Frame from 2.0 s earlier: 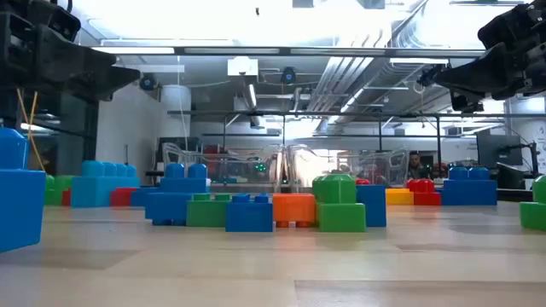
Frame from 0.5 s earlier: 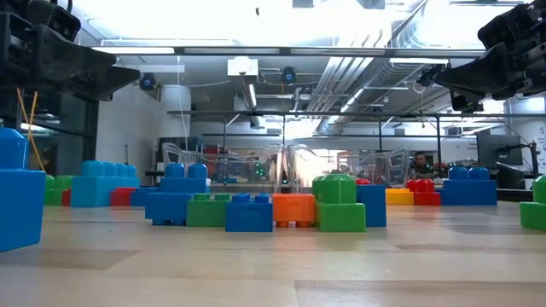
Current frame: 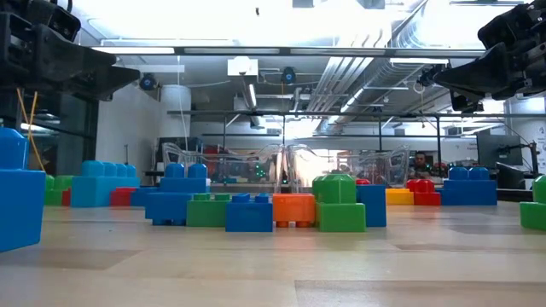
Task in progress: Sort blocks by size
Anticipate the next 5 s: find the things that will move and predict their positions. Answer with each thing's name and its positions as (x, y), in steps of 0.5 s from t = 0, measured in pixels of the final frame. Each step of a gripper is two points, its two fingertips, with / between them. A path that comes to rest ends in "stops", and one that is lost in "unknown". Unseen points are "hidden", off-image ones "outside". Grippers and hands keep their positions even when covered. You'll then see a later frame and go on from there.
robot's right gripper: (435, 82)/(435, 82) (435, 82)/(435, 82) (435, 82)/(435, 82) (435, 82)/(435, 82) (435, 82)/(435, 82) (436, 14)/(435, 14) (421, 16)/(421, 16) (442, 94)/(448, 98) (469, 145)/(464, 143) (465, 164)/(453, 163) (479, 182)/(464, 177)

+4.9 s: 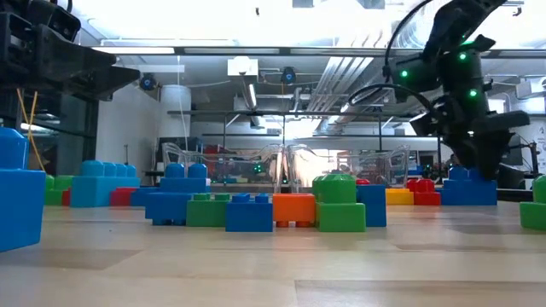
large blue two-stud block: (470, 187) (466, 187) (468, 180) (403, 96) (369, 156) (385, 178) stops
robot's left gripper: (139, 76)/(118, 62) (139, 76)/(118, 62) (139, 76)/(118, 62) (139, 76)/(118, 62) (139, 76)/(118, 62) (140, 70)/(118, 60) (151, 32)/outside (153, 44)/(160, 12) (161, 45)/(171, 14) (164, 61)/(172, 31) (48, 153)/(50, 154)
robot's right gripper: (487, 182)/(471, 178) (481, 196)/(464, 190) (480, 193)/(470, 190) (396, 108)/(395, 107) (356, 128)/(367, 128) (335, 76)/(351, 86) (328, 59)/(344, 71) (331, 62)/(344, 71) (334, 64)/(346, 73) (331, 62)/(344, 71) (326, 58)/(340, 69)

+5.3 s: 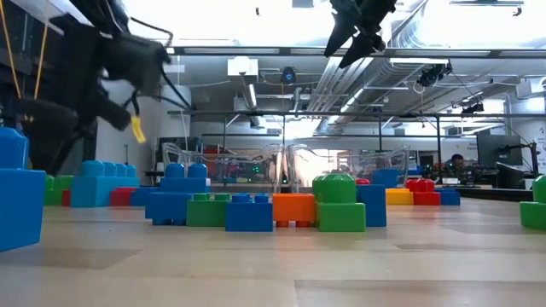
large green block: (58, 190) (55, 191) (62, 160) (157, 99) hidden hidden hidden hidden hidden hidden hidden
long light blue four-stud block: (104, 184) (98, 185) (110, 185) (119, 184) stops
large blue two-stud block: (184, 184) (184, 184) (197, 184) (206, 184) stops
small red block: (125, 197) (125, 197) (137, 196) (145, 196) stops
small blue block: (147, 197) (147, 197) (161, 197) (170, 197) stops
low oblong red block: (81, 196) (77, 197) (89, 196) (98, 196) stops
robot's left gripper: (51, 170)/(38, 177) (45, 193)/(25, 203) (50, 185)/(45, 187) (154, 94)/(158, 92) (301, 92)/(306, 86) (316, 132)/(332, 122) (250, 95)/(267, 76) (117, 131)/(154, 125) (112, 169)/(150, 165) (117, 181)/(153, 175) (121, 188)/(148, 183)
robot's right gripper: (326, 58)/(339, 68) (325, 57)/(339, 68) (325, 57)/(339, 68) (325, 56)/(338, 68) (337, 32)/(351, 47) stops

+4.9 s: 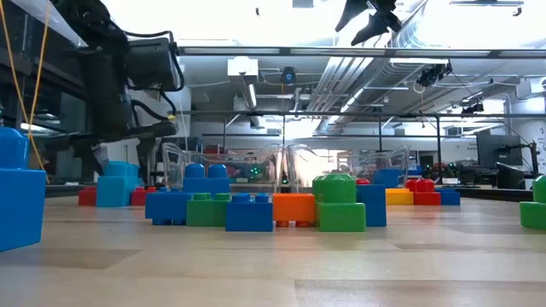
long light blue four-stud block: (119, 184) (122, 183) (163, 94) (264, 63) (311, 103) (316, 145) (316, 172) hidden hidden hidden hidden
large blue two-stud block: (206, 184) (208, 184) (215, 184) (215, 184) (215, 184) (215, 184) (215, 184) (215, 184) (217, 184) (233, 185) (272, 186)
small red block: (145, 196) (149, 196) (156, 196) stops
robot's left gripper: (116, 189)/(145, 184) (137, 184)/(148, 182) (181, 96)/(188, 91) (276, 48)/(280, 42) (313, 77)/(318, 73) (310, 111)/(320, 105) (307, 91)/(318, 74) (249, 128)/(257, 120) (226, 187)/(231, 187) (273, 149)/(277, 147) (316, 104)/(322, 102)
robot's right gripper: (335, 32)/(351, 45) (335, 32)/(351, 45) (336, 32)/(351, 45) (320, 7)/(336, 24) outside/(332, 15) outside/(332, 16) (319, 3)/(333, 20) (323, 13)/(337, 28) (325, 17)/(339, 32) (325, 16)/(339, 32) (320, 7)/(335, 25)

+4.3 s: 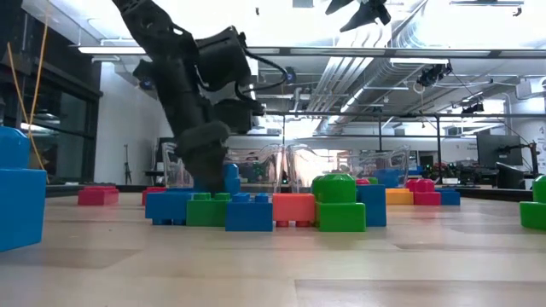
large blue two-stud block: (218, 184) (257, 185) (296, 186) (314, 187) stops
large blue block: (17, 193) (17, 193) (17, 193) (17, 193) (17, 193) (17, 193) (17, 193) (29, 194) stops
robot's left gripper: (223, 203)/(227, 204) (313, 84)/(318, 82) (315, 112)/(330, 108) (276, 83)/(285, 61) outside outside outside outside outside (69, 81)/(81, 73) (275, 74)/(281, 66)
robot's right gripper: (325, 17)/(339, 32) (321, 9)/(336, 27) (320, 8)/(335, 25) (325, 16)/(338, 32) (322, 16)/(334, 34) outside/(327, 18) outside/(327, 8) outside/(327, 9) outside/(329, 11) outside/(326, 6) outside

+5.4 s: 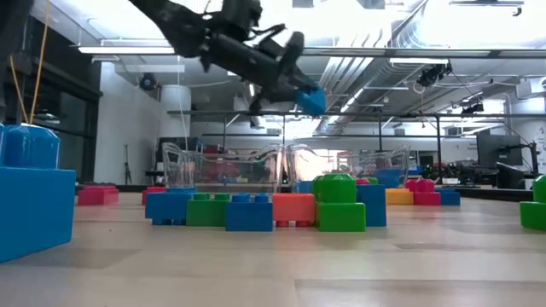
large blue block: (311, 101) (333, 132) (356, 163) (365, 175) stops
small red block: (356, 189) (356, 189) (356, 189) (356, 189) (356, 189) (321, 191) (296, 193) (288, 194) (294, 175) (304, 145) (312, 120)
robot's left gripper: (310, 97)/(315, 91) (314, 103)/(329, 94) (247, 61)/(257, 42) (215, 64)/(223, 40) (216, 65)/(224, 41) (216, 65)/(224, 41) (212, 71)/(221, 48) (209, 76)/(219, 54) stops
robot's right gripper: outside outside (347, 88)/(376, 100) (332, 178)/(367, 181) (338, 189)/(365, 188) (339, 182)/(349, 181) (320, 108)/(321, 108) (276, 149)/(297, 154) (273, 190)/(299, 189) (277, 206)/(293, 204) (321, 110)/(332, 108)

